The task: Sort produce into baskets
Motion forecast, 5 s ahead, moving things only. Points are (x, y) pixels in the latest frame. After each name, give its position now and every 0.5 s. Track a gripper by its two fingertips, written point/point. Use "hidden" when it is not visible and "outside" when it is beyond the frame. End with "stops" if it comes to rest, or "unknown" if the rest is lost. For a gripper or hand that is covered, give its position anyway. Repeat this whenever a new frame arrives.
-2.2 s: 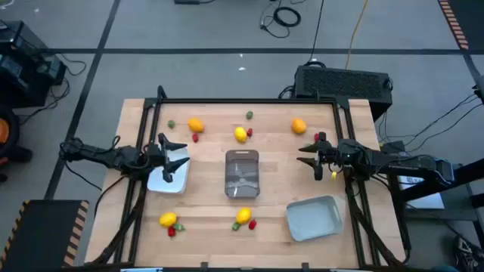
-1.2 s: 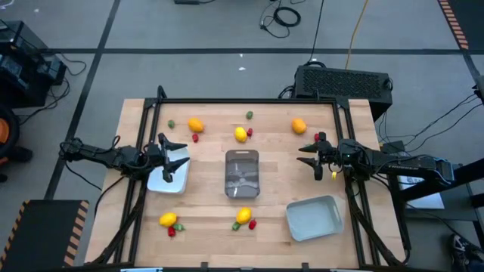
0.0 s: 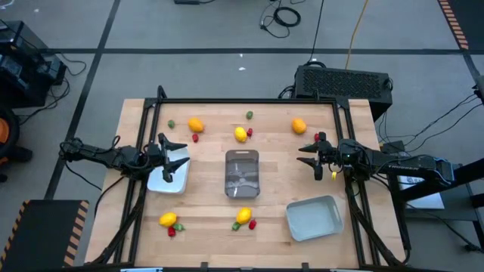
robot's left gripper: (188, 146)/(190, 159) (188, 146)/(190, 159) (188, 146)/(190, 159) (188, 146)/(190, 159) (188, 146)/(190, 159) (184, 141)/(186, 153) (179, 135)/(180, 147) (186, 147)/(185, 160) (205, 173)/(203, 187) (211, 208)/(208, 223) (232, 222)/(231, 236)
robot's right gripper: (297, 158)/(298, 150) (297, 158)/(298, 150) (297, 158)/(298, 150) (297, 158)/(298, 150) (297, 158)/(298, 150) (297, 154)/(297, 148) (300, 156)/(298, 150) (293, 161)/(291, 154) (268, 188)/(266, 179) (256, 207)/(253, 197) (256, 207)/(254, 197)

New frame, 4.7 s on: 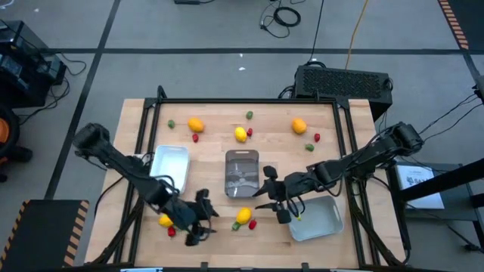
yellow lemon: (244, 215) (244, 215) (244, 215) (244, 215) (246, 214) (247, 214) (249, 215) (247, 217) (234, 199) (235, 168) (234, 171)
robot's left gripper: (221, 217)/(218, 232) (239, 226)/(237, 241) (241, 218)/(242, 233) (243, 212)/(245, 226) (243, 209)/(246, 222) (243, 209)/(246, 222) (244, 211)/(247, 225) (241, 212)/(242, 222) (230, 191)/(232, 201) (229, 164)/(233, 174) (228, 166)/(231, 176)
robot's right gripper: (255, 207)/(253, 197) (257, 206)/(255, 197) (257, 206)/(255, 197) (256, 204)/(254, 194) (256, 204)/(254, 194) (256, 204)/(254, 194) (256, 204)/(254, 194) (256, 204)/(254, 194) (259, 185)/(260, 176) (267, 169)/(270, 163) (263, 178)/(265, 173)

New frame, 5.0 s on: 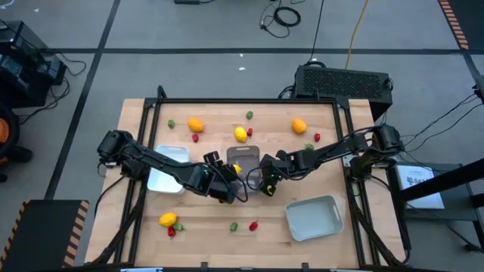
robot's left gripper: (228, 166)/(231, 176) (229, 168)/(232, 178) (233, 169)/(237, 179) (233, 171)/(236, 185) (207, 167)/(209, 182) (178, 205)/(180, 221) (173, 211)/(176, 227) (166, 210)/(168, 225) (166, 215)/(168, 229) (166, 217)/(167, 228) (188, 203)/(188, 214)

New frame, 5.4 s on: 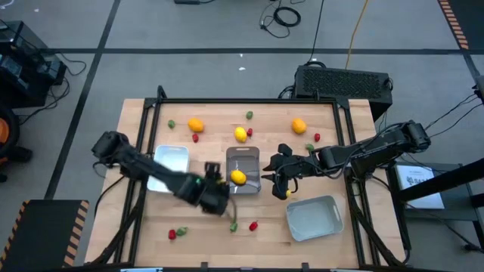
yellow lemon: (219, 187) hidden hidden hidden (234, 170) stops
robot's left gripper: (224, 176)/(223, 188) (242, 155)/(243, 168) (242, 152)/(242, 166) (230, 144)/(231, 158) (207, 124)/(212, 137) (194, 113)/(204, 120) (187, 115)/(199, 120) (188, 119)/(199, 123) (188, 120)/(199, 126) (190, 120)/(200, 126) (193, 115)/(203, 120)

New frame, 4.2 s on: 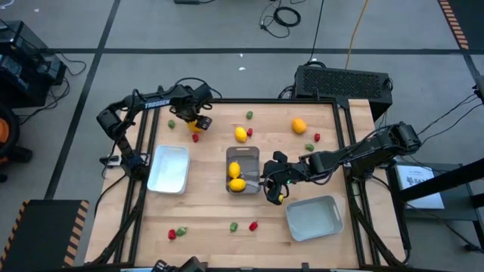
orange mango: (195, 125) (196, 124) (196, 123) (197, 123) (197, 123) (197, 123) (199, 125) (197, 124) (197, 124) (213, 128) hidden
robot's left gripper: (189, 121)/(199, 126) (192, 117)/(202, 124) (194, 116)/(206, 119) (192, 119)/(204, 117) (189, 122)/(201, 119) (190, 119)/(201, 114) (191, 124)/(202, 119) (190, 125)/(201, 121) (192, 125)/(201, 123) (200, 117)/(211, 117) (244, 152)/(250, 162)
robot's right gripper: (259, 183)/(260, 178) (259, 183)/(260, 178) (259, 183)/(260, 178) (264, 183)/(264, 178) (270, 183)/(270, 178) (273, 188)/(273, 182) (274, 192)/(274, 186) (274, 192)/(274, 186) (273, 192)/(273, 186) (277, 191)/(277, 185) (280, 193)/(280, 188)

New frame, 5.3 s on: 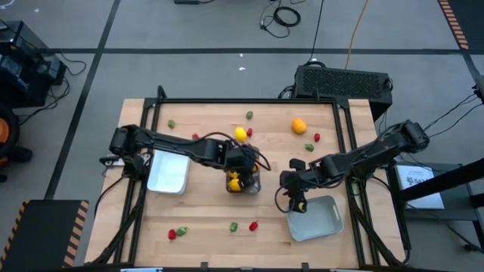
yellow lemon: (240, 134) (240, 134) hidden hidden (240, 134) (241, 135) (241, 135) (241, 135) (241, 135) hidden (247, 145)
robot's left gripper: (248, 159)/(253, 170) (249, 159)/(252, 170) (247, 158)/(251, 173) (251, 129)/(253, 144) (239, 115)/(235, 128) (242, 125)/(235, 136) (246, 129)/(238, 140) (244, 129)/(237, 139) (243, 133)/(237, 142) (243, 129)/(238, 136) (253, 141)/(248, 150)
robot's right gripper: (284, 194)/(284, 189) (288, 192)/(288, 186) (287, 190)/(287, 184) (283, 173)/(284, 168) (292, 160)/(294, 154) (296, 145)/(298, 140) (294, 141)/(296, 136) stops

